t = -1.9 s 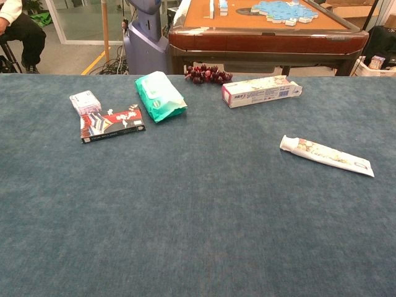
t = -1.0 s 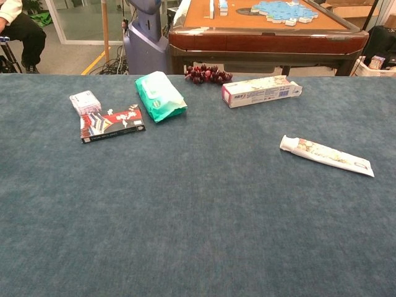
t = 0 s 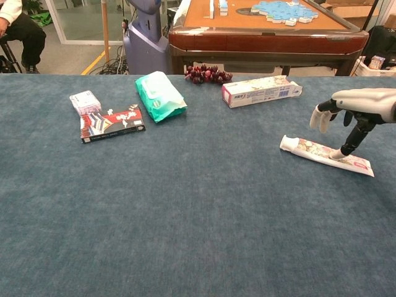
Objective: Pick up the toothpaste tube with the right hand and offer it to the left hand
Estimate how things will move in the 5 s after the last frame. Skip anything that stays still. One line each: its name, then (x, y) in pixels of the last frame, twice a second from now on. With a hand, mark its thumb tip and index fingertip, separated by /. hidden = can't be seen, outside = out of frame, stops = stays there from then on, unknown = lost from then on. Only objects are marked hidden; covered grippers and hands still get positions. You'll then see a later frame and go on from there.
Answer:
floral toothpaste tube: (325, 155) (324, 159) (323, 161) (323, 161) (323, 161) (323, 162) (323, 164) (319, 161) (313, 155) (306, 143) (273, 143)
right robot hand: (331, 156)/(312, 127) (319, 171)/(300, 141) (317, 170)/(301, 142) (320, 169)/(305, 143) (321, 174)/(306, 150) (318, 173)/(308, 153) (314, 173)/(309, 153) (306, 167)/(304, 146) (299, 161)/(298, 139) (295, 150)/(290, 127) (266, 154)/(251, 131)

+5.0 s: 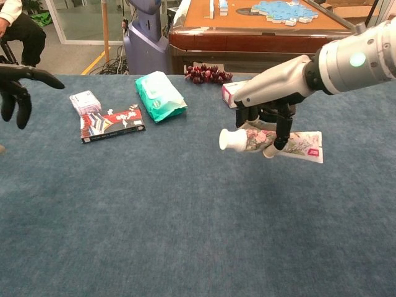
floral toothpaste tube: (273, 143) (250, 149) (232, 152) (224, 155) (224, 156) (226, 157) (228, 156) (227, 154) (226, 154) (243, 148) (264, 158)
left robot hand: (3, 149)/(63, 87) (53, 157)/(123, 104) (93, 167)/(170, 131) (105, 172)/(182, 149) (106, 174)/(183, 157) (101, 172)/(177, 155) (96, 169)/(171, 154) (94, 169)/(162, 156) (93, 170)/(159, 156) (84, 161)/(149, 141) (71, 152)/(135, 127)
right robot hand: (266, 154)/(251, 131) (243, 160)/(225, 136) (224, 165)/(204, 141) (216, 167)/(196, 144) (215, 169)/(195, 145) (216, 169)/(197, 145) (217, 169)/(198, 144) (216, 168)/(197, 145) (217, 168)/(198, 145) (238, 162)/(219, 139) (261, 171)/(243, 148)

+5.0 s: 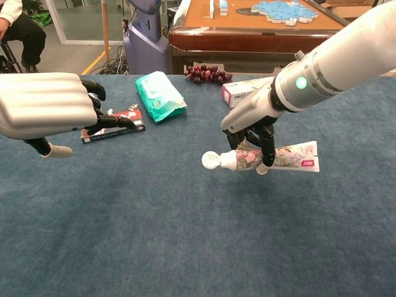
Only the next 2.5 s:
floral toothpaste tube: (264, 158) (262, 161) (259, 169) stops
left robot hand: (71, 152)/(135, 127) (68, 154)/(131, 127) (61, 144)/(122, 113) (35, 121)/(78, 73) outside outside
right robot hand: (261, 171)/(243, 148) (263, 172)/(240, 153) (260, 148)/(210, 116) (326, 100)/(288, 56) (395, 87)/(385, 40) outside

